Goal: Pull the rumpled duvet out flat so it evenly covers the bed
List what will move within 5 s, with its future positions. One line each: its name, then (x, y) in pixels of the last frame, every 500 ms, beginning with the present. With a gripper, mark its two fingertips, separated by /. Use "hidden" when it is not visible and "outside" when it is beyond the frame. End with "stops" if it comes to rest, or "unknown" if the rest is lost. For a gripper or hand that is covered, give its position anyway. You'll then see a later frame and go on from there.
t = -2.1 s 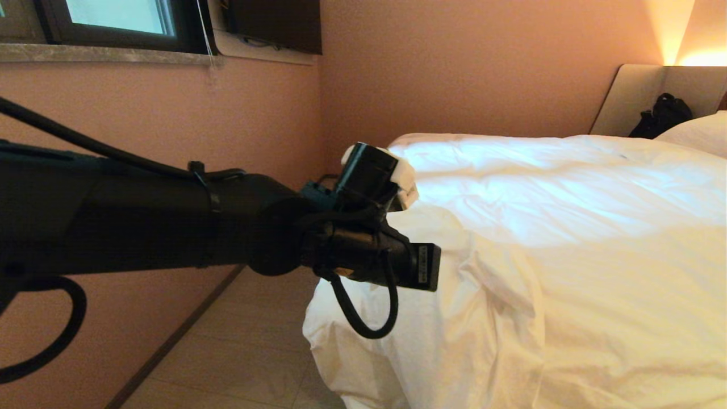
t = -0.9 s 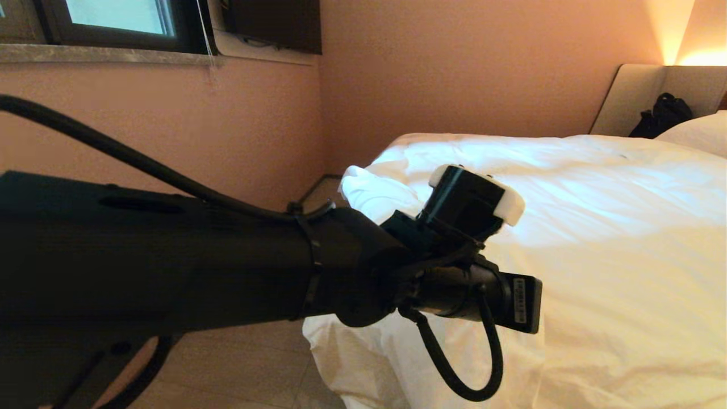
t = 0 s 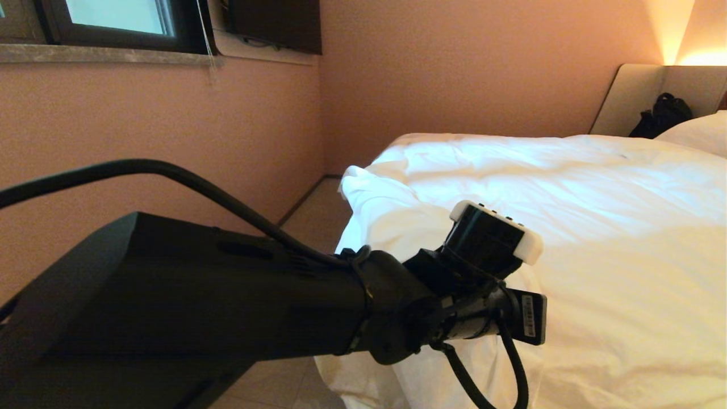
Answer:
robot's left gripper: (497, 303)/(522, 307) (491, 300)/(548, 308) (485, 305)/(547, 314) (471, 289)/(534, 294) (468, 283)/(532, 287) (468, 281)/(533, 285) (468, 281)/(533, 284) (467, 280)/(532, 283) (462, 277)/(525, 279) (455, 275)/(514, 276) (452, 276)/(510, 277)

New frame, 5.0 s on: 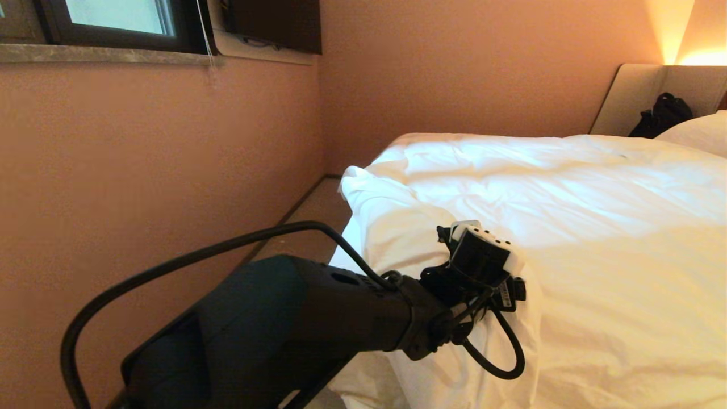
robot's left gripper: (452, 276)/(510, 277) (451, 279)/(509, 280) (452, 283)/(511, 285) (458, 291)/(519, 296) (459, 292)/(520, 297) (465, 292)/(512, 296) (487, 290)/(489, 290) (488, 287)/(490, 287) (488, 285)/(490, 285) (489, 283)/(491, 283) (490, 275)/(491, 275)

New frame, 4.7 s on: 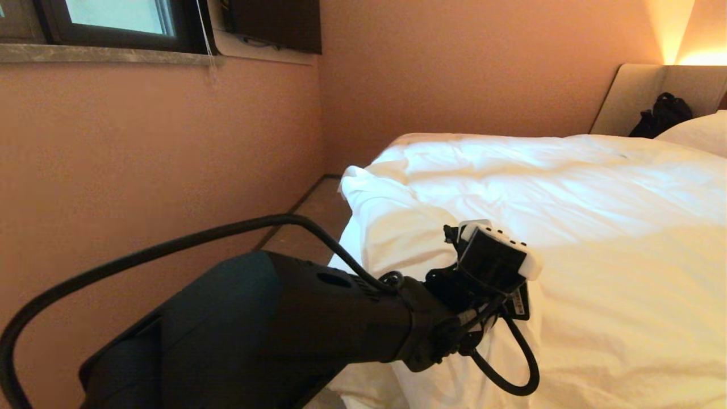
white duvet: (534, 273) (534, 273) (534, 273) (534, 273) (534, 273) (531, 273) (526, 274) (517, 275) (507, 276) (498, 277) (491, 279)
robot's left gripper: (488, 282)/(490, 282) (493, 270)/(495, 270) (496, 242)/(498, 242) (478, 241)/(480, 241) (436, 253)/(437, 253) (376, 286)/(377, 286) (291, 280)/(293, 280) (238, 275)/(239, 275) (191, 268)/(193, 268) (149, 267)/(150, 266) (120, 279)/(122, 278)

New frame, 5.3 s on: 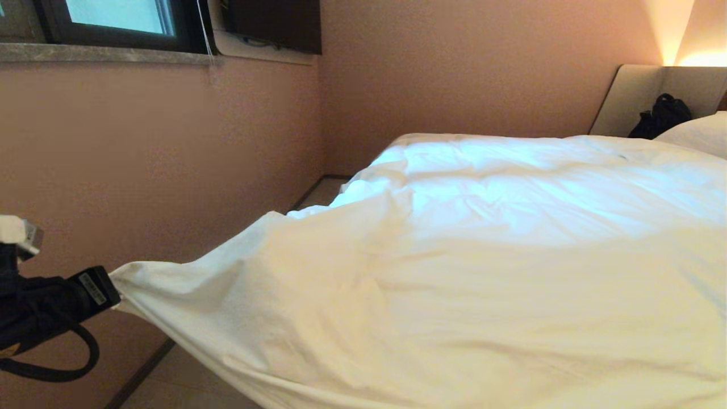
robot's left gripper: (104, 296)/(105, 295) (93, 325)/(95, 324) (87, 346)/(89, 345) (86, 388)/(87, 386) outside outside outside outside outside outside outside

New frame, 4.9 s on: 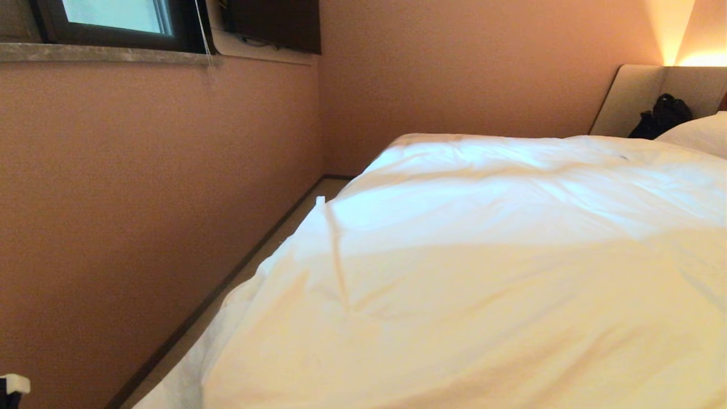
white duvet: (487, 289) (488, 289) (503, 285) stops
robot's left gripper: outside outside outside outside (47, 372)/(108, 328) (119, 315)/(156, 287) (141, 303)/(163, 289) (178, 301)/(179, 301) (198, 299)/(198, 299) (215, 301)/(215, 301) (232, 297)/(232, 297)

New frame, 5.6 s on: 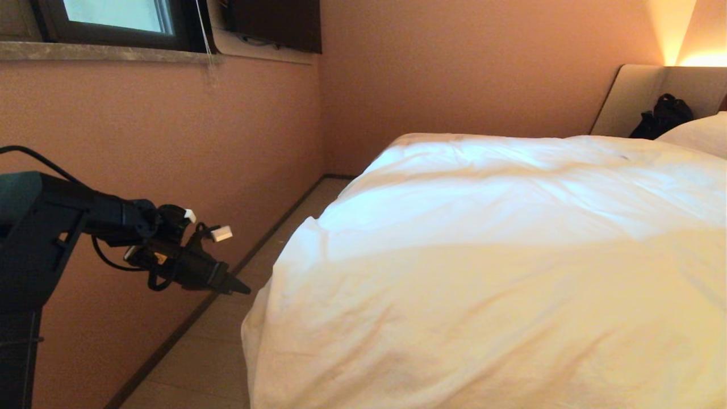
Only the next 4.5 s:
robot's left gripper: (233, 294)/(250, 294) (240, 293)/(264, 294) (248, 291)/(274, 294) (251, 289)/(277, 293) (257, 288)/(279, 292) (269, 290)/(270, 290) (269, 289)/(270, 290) (256, 289)/(257, 289) (246, 289)/(246, 289) (243, 286)/(256, 288)

